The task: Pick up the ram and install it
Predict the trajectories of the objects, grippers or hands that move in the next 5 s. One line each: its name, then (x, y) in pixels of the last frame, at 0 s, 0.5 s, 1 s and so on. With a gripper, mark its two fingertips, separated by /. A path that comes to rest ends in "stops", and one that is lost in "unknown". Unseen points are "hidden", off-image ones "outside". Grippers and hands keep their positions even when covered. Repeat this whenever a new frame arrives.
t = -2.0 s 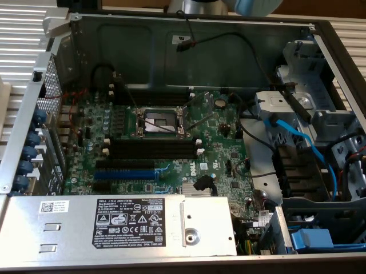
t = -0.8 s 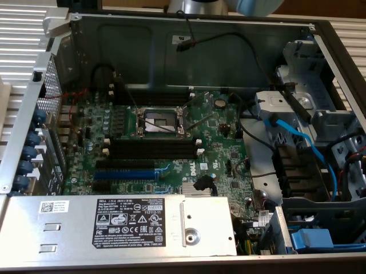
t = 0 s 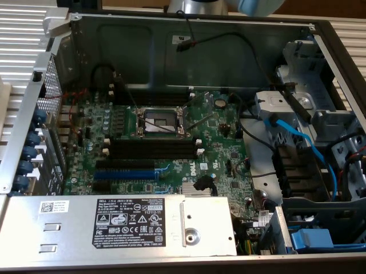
green RAM stick: hidden hidden (0, 17) (0, 16) (0, 13) (7, 12) (20, 12) (40, 13) (53, 13) (61, 14) (69, 14)
gripper: outside outside outside outside outside outside (13, 4)/(13, 5) (34, 5)/(34, 6) (54, 6)/(54, 7) (59, 7)/(59, 8) (65, 7)/(65, 8)

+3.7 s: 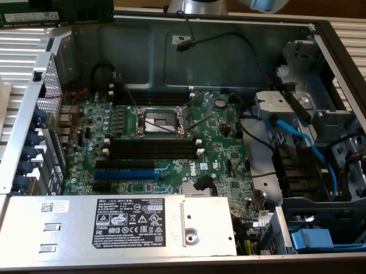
green RAM stick: (48, 13) (56, 14) (64, 14) (72, 14) (80, 15) (89, 15) (98, 15) (107, 16) (117, 16) (122, 19) (127, 22)
gripper: (43, 6)/(43, 7) (56, 6)/(56, 7) (61, 7)/(60, 8) (67, 7)/(67, 9) (75, 8)/(75, 9) (87, 7)/(86, 8) (98, 8)/(98, 9) (104, 8)/(104, 9) (113, 9)/(113, 10) (118, 10)/(118, 11) (124, 13)/(124, 14)

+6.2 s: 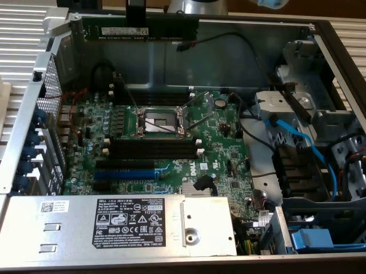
green RAM stick: (141, 29) (142, 32) (143, 36) (143, 42) (145, 47) (147, 51) (149, 55) (152, 59) stops
gripper: (137, 22)/(137, 23) (139, 24)/(139, 25) (139, 29)/(139, 30) (139, 36)/(139, 37) (141, 40)/(141, 41) (145, 43)/(145, 44) (146, 48)/(146, 48) (148, 53)/(148, 54) stops

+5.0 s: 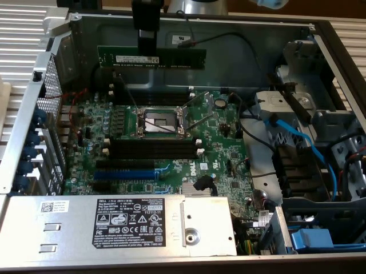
green RAM stick: (152, 58) (152, 58) (152, 58) (152, 58) (150, 60) (150, 61) (150, 63) (150, 65) (150, 70) (150, 74) (150, 78)
gripper: (148, 51)/(148, 52) (148, 51)/(148, 52) (148, 51)/(148, 52) (148, 51)/(147, 52) (146, 53)/(146, 54) (146, 54)/(146, 55) (147, 58)/(147, 59) (146, 59)/(146, 60) (147, 64)/(147, 65) (146, 69)/(147, 70) (147, 71)/(147, 72)

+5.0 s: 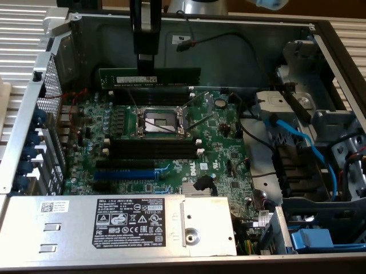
green RAM stick: (150, 78) (152, 90) (154, 99) (156, 109) (157, 119) (157, 128) (156, 132) (155, 136) (154, 140) stops
gripper: (147, 71)/(147, 72) (148, 81)/(148, 82) (151, 95)/(151, 96) (152, 104)/(152, 105) (154, 113)/(154, 114) (154, 122)/(154, 123) (154, 129)/(154, 130) (153, 132)/(153, 134) (152, 135)/(153, 136) (150, 136)/(150, 137) (151, 138)/(151, 139)

